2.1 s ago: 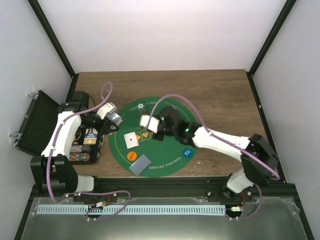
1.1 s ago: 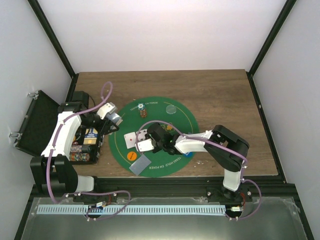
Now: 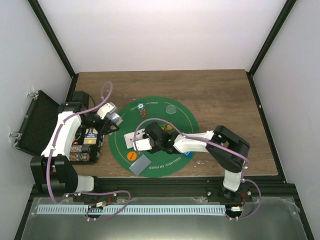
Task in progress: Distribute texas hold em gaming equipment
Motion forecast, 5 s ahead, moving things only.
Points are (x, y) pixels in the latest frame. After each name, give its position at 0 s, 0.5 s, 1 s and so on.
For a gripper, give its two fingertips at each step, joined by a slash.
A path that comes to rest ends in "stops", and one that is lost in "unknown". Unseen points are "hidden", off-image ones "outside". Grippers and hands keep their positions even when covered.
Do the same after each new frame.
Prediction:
deck of blue-backed cards: (114, 119) (118, 122) (124, 126) (125, 127) (125, 127) (124, 127) (124, 127) (119, 123) stops
clubs court card: hidden hidden (125, 127) (125, 127) (125, 126) (128, 124) (131, 120) (144, 109) hidden (154, 133) (154, 134)
left gripper: (118, 129)/(115, 122) (121, 132)/(118, 126) (126, 136)/(123, 129) (127, 137)/(124, 130) (127, 137)/(124, 130) (126, 137)/(123, 130) (126, 137)/(123, 130) (122, 133)/(119, 126) stops
right gripper: (143, 135)/(147, 141) (139, 126)/(149, 133) (135, 117)/(136, 124) (127, 117)/(126, 124) (127, 120)/(126, 122) (129, 119)/(128, 121) (133, 117)/(133, 118) (148, 108)/(149, 109) (153, 131)/(154, 133) (155, 133)/(157, 136) (154, 133)/(157, 136)

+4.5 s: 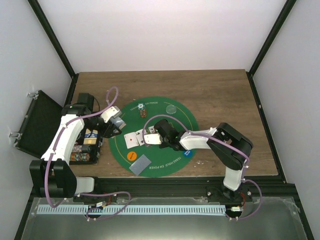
deck of blue-backed cards: (118, 122) (118, 122) (118, 122) (125, 127) (126, 128) (126, 128) (126, 127) (124, 126) (120, 124) stops
blue-backed playing card: hidden hidden hidden (125, 127) (126, 128) (127, 127) (128, 126) (137, 123) (158, 117) (170, 127) (169, 132)
left gripper: (121, 132)/(118, 125) (121, 132)/(118, 125) (121, 132)/(118, 126) (127, 138)/(124, 131) (129, 139)/(126, 132) (128, 138)/(125, 131) (128, 137)/(125, 130) (126, 136)/(123, 130) (123, 134)/(120, 127) stops
right gripper: (155, 133)/(157, 136) (155, 133)/(157, 136) (154, 132)/(157, 139) (145, 102)/(140, 114) (128, 117)/(126, 125) (128, 120)/(126, 124) (130, 120)/(129, 122) (139, 118)/(139, 119) (161, 113)/(161, 114) (171, 126)/(172, 127) (170, 132)/(172, 133)

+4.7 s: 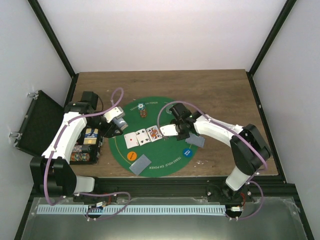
deck of blue-backed cards: (119, 123) (119, 123) (119, 123) (119, 123) (119, 123) (119, 123) (120, 123) (124, 125) stops
right gripper: (171, 131)/(173, 133) (169, 132)/(171, 133) (167, 133)/(169, 134) (165, 132)/(168, 134) (164, 132)/(167, 134) (160, 127)/(164, 132) (155, 121)/(158, 129) (142, 109)/(139, 119) (131, 112)/(128, 121) (127, 117)/(125, 123) (127, 119)/(126, 121)

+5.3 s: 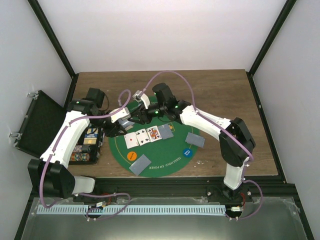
deck of blue-backed cards: (126, 124) (124, 125) (122, 125) (120, 126) (121, 126) (121, 126) (121, 126) (120, 128) (119, 131) (115, 140) (110, 149)
blue-backed playing card: (127, 122) (135, 118) (147, 112) (166, 114) (176, 126) (177, 128) (178, 131) (177, 129) stops
left gripper: (126, 133)/(124, 127) (126, 134)/(123, 127) (124, 135)/(121, 129) (123, 136)/(120, 130) (123, 136)/(120, 130) (123, 136)/(120, 130) (123, 136)/(120, 130) (123, 138)/(120, 131) (122, 141)/(119, 134) (118, 149)/(115, 142) (116, 154)/(115, 147)
right gripper: (129, 119)/(128, 120) (137, 115)/(137, 116) (150, 109)/(150, 110) (168, 112)/(169, 113) (177, 125)/(178, 126) (177, 127)/(179, 129) (178, 130)/(179, 132) (175, 128)/(178, 131) (172, 125)/(177, 129) (170, 117)/(175, 126) (176, 106)/(179, 118)

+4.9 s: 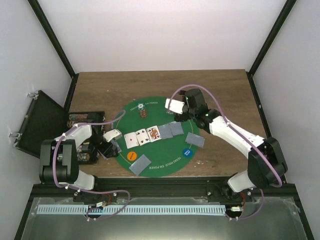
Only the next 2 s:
left gripper: (118, 155)/(114, 148) (108, 148)/(118, 143) (105, 122)/(109, 111) (98, 124)/(104, 113) (98, 127)/(105, 118)
right gripper: (172, 109)/(175, 120) (198, 87)/(202, 103) (220, 102)/(219, 118) (213, 113)/(213, 129) (210, 114)/(211, 130)

